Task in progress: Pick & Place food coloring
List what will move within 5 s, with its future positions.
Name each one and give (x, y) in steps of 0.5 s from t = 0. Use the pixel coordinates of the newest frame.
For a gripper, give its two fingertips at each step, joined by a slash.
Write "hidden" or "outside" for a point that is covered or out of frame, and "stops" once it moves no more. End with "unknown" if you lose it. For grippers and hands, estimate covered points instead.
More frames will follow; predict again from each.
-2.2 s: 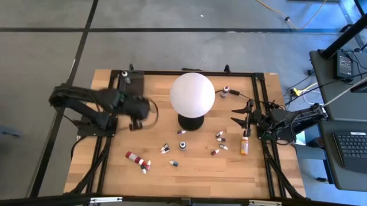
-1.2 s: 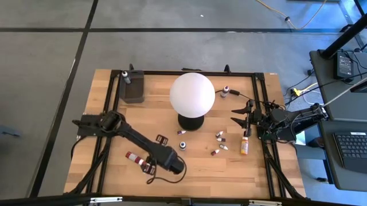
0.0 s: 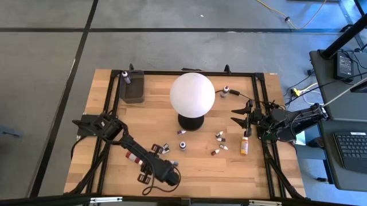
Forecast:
robot's left gripper: (147, 158)/(145, 164) (145, 161)/(143, 166) (144, 161)/(142, 166) (138, 158)/(136, 164) (140, 159)/(138, 164) (138, 159)/(135, 165) stops

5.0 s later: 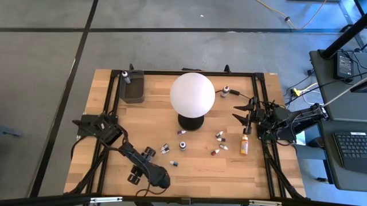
robot's left gripper: (138, 158)/(134, 164) (136, 159)/(133, 163) (141, 154)/(140, 159) (154, 129)/(157, 133) (135, 94)/(139, 96) (126, 76)/(131, 76) (131, 73)/(135, 72) (131, 74)/(135, 73) (129, 75)/(134, 74) (128, 73)/(133, 73) (141, 70)/(146, 72)

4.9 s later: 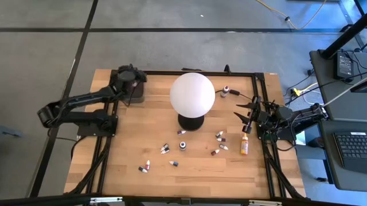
large blue food coloring bottle: (183, 146) (183, 146) (183, 146) (183, 146) (183, 146) (181, 143) (172, 128) (159, 108) (140, 87) (135, 81) (135, 80)
robot's left gripper: (132, 68)/(138, 68) (162, 97)/(164, 102) (175, 131)/(175, 137) (180, 138)/(179, 147) (185, 140)/(184, 150) (185, 140)/(184, 147) (183, 138)/(183, 143) (158, 101)/(161, 105) (139, 82)/(143, 83) (132, 77)/(136, 78) (132, 78)/(136, 78)

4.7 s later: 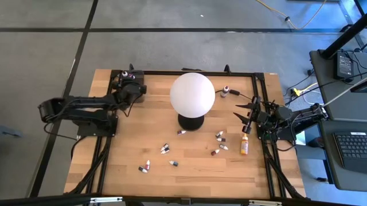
robot's left gripper: (131, 77)/(135, 78) (131, 79)/(135, 79) (132, 77)/(136, 77) (133, 75)/(137, 75) (134, 74)/(138, 73) (134, 74)/(139, 74) (134, 73)/(139, 72) (137, 69)/(143, 69) (168, 86)/(171, 91) (175, 114)/(173, 120) (174, 114)/(173, 119)
robot's right gripper: (233, 113)/(235, 106) (233, 113)/(235, 106) (233, 113)/(235, 106) (233, 113)/(235, 106) (233, 113)/(235, 106) (232, 113)/(234, 106) (232, 113)/(234, 106) (232, 113)/(234, 106) (237, 100)/(241, 95) (240, 96)/(244, 91) (230, 91)/(234, 87)

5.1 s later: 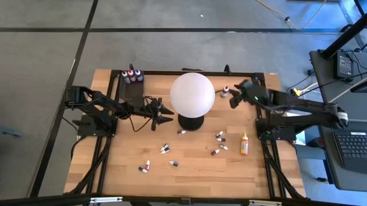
large brown food coloring bottle: (225, 92) (225, 92) (225, 92) (224, 92) hidden hidden hidden (219, 117) (198, 133) (177, 148) (163, 150)
robot's left gripper: (174, 114)/(173, 119) (174, 115)/(173, 120) (174, 115)/(173, 121) (174, 115)/(173, 121) (174, 116)/(173, 121) (174, 116)/(173, 121) (172, 124)/(171, 128) (170, 138)/(168, 142) (165, 151)/(161, 156) (160, 152)/(155, 158) (161, 148)/(157, 154)
robot's right gripper: (229, 89)/(234, 86) (227, 84)/(232, 81) (226, 83)/(232, 80) (223, 88)/(231, 83) (222, 93)/(228, 87) (223, 91)/(226, 88) (225, 98)/(228, 95) (222, 119)/(223, 115) (204, 149)/(203, 143) (177, 156)/(175, 151) (161, 153)/(159, 148)

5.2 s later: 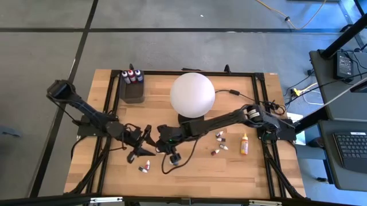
robot's left gripper: (159, 148)/(155, 155) (155, 151)/(151, 158) (155, 151)/(151, 158) (155, 151)/(151, 158) (155, 151)/(151, 158) (155, 152)/(151, 159) (154, 153)/(151, 160) (155, 150)/(152, 158) (161, 140)/(160, 147) (160, 137)/(159, 144) (159, 141)/(159, 148)
robot's right gripper: (160, 152)/(158, 147) (158, 148)/(156, 144) (158, 149)/(156, 143) (157, 145)/(154, 137) (165, 144)/(163, 135) (179, 150)/(177, 141) (189, 147)/(188, 137) (207, 149)/(206, 140) (214, 130)/(215, 120) (215, 120)/(217, 111) (215, 120)/(217, 111)

